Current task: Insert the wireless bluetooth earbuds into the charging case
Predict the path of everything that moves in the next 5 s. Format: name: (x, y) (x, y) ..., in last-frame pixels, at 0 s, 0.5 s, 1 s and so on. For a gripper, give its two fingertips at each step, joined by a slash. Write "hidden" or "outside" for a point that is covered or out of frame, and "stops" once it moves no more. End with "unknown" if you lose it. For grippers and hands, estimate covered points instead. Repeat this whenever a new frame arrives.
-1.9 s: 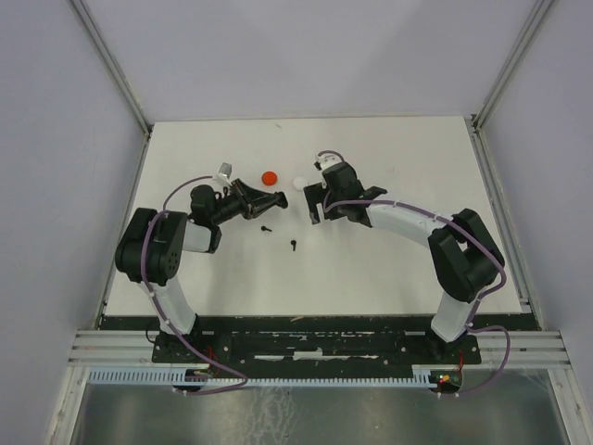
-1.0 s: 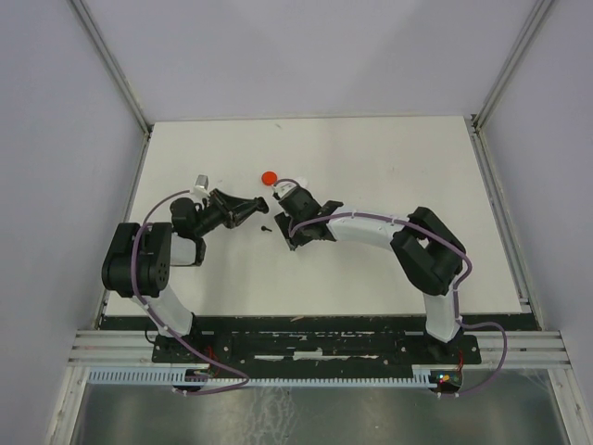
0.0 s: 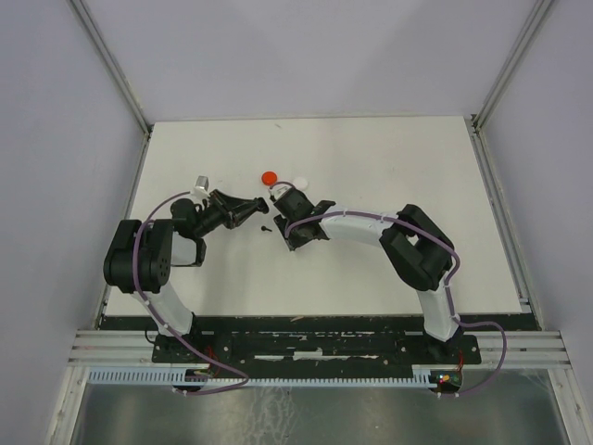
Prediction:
black charging case: (262, 205) (263, 205) (265, 207) (283, 210) (298, 212) (300, 212) (301, 212) (302, 212) (302, 212) (302, 211) (304, 204)
robot's left gripper: (258, 205)/(258, 203) (258, 205)/(258, 203) (260, 207)/(260, 204) (284, 211)/(284, 209) (293, 210)/(293, 207) (295, 211)/(295, 208) (296, 210)/(296, 208) (297, 211)/(297, 208) (297, 211)/(297, 208) (298, 210)/(298, 207) (300, 204)/(300, 201)
robot's right gripper: (290, 245)/(300, 239) (292, 243)/(298, 240) (299, 238)/(302, 236) (315, 200)/(318, 198) (307, 197)/(309, 194) (299, 202)/(301, 198) (299, 207)/(301, 204) (300, 206)/(302, 203) (300, 207)/(302, 203) (302, 206)/(304, 203) (302, 206)/(309, 198)

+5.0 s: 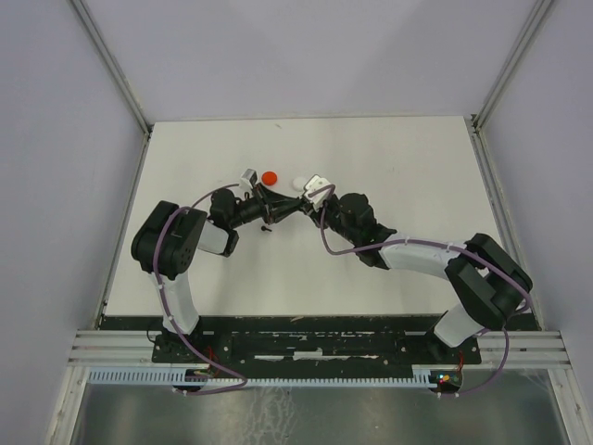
black charging case: (304, 204) (304, 198) (304, 201) (305, 205) (306, 207) (306, 208) (306, 208) (307, 207) (303, 205) (271, 201) (247, 200)
robot's left gripper: (300, 204)/(300, 201) (299, 196)/(299, 194) (300, 202)/(300, 199) (301, 204)/(301, 202) (302, 206)/(302, 204) (302, 207)/(302, 205) (302, 206)/(302, 204) (303, 205)/(303, 203) (297, 202)/(297, 200) (262, 199)/(261, 196) (239, 199)/(237, 197)
robot's right gripper: (302, 206)/(309, 198) (313, 203)/(330, 189) (314, 189)/(335, 177) (315, 193)/(336, 182) (310, 197)/(330, 185) (307, 200)/(327, 187) (307, 199)/(326, 186) (307, 198)/(327, 184) (320, 192)/(341, 181) (294, 213)/(308, 202) (266, 226)/(275, 214)

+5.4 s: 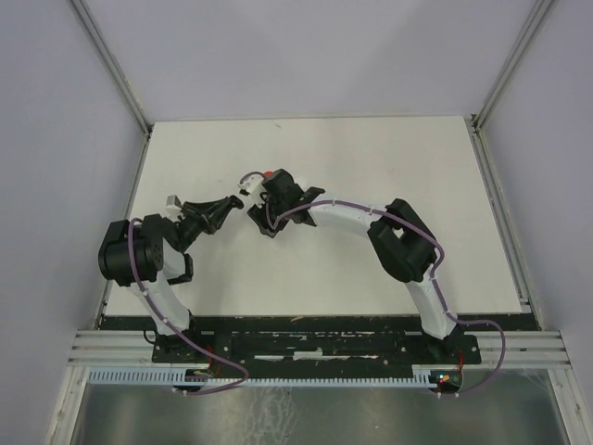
black charging case: (237, 202) (236, 202) (234, 201) (233, 201) (234, 201) (242, 201) (284, 203) (312, 207) stops
robot's left gripper: (231, 202)/(230, 200) (228, 202)/(226, 199) (227, 202)/(226, 199) (227, 202)/(226, 200) (227, 202)/(226, 200) (235, 199)/(234, 196) (284, 200)/(284, 197) (307, 204)/(306, 202) (310, 202)/(310, 199) stops
robot's right gripper: (262, 232)/(270, 220) (259, 231)/(267, 221) (261, 233)/(268, 223) (261, 233)/(266, 225) (261, 230)/(264, 226) (275, 215)/(277, 214) (311, 181)/(313, 180) (316, 184)/(318, 183) (312, 188)/(313, 187) (310, 192)/(311, 191) (310, 193)/(311, 192)

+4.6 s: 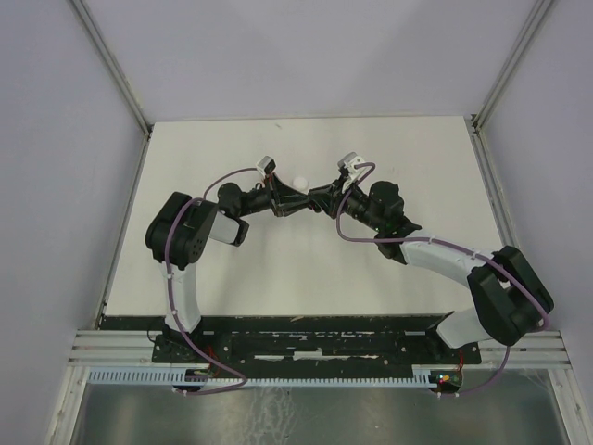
robot's right gripper: (310, 193)/(311, 191) (310, 193)/(311, 192) (310, 193)/(312, 191) (311, 192)/(313, 191) (316, 191)/(318, 190) (316, 190)/(317, 188) (314, 189)/(315, 188) (313, 190)/(314, 188) (313, 189)/(314, 188) (311, 192)/(316, 187) (316, 186)/(330, 175)

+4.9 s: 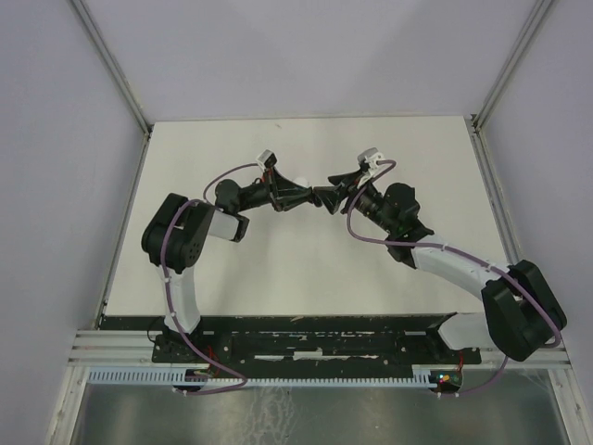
black charging case: (317, 198) (318, 199) (315, 183) (314, 193) (314, 197) (317, 198) (321, 201) (329, 205) (324, 206) stops
robot's left gripper: (312, 195)/(311, 192) (313, 197)/(312, 194) (310, 183)/(309, 179) (310, 195)/(309, 192) (309, 200)/(308, 196) (313, 202)/(312, 199) (316, 204)/(316, 202) (325, 208)/(327, 205) (311, 208)/(323, 195) (232, 202)/(249, 184) (198, 213)/(217, 192)
robot's right gripper: (314, 189)/(327, 178) (331, 186)/(360, 177) (324, 215)/(352, 204) (312, 208)/(338, 197) (327, 200)/(355, 193) (344, 186)/(375, 183) (349, 189)/(381, 186) (357, 188)/(389, 186) (358, 187)/(390, 186) (392, 187)/(422, 198) (405, 186)/(432, 203)

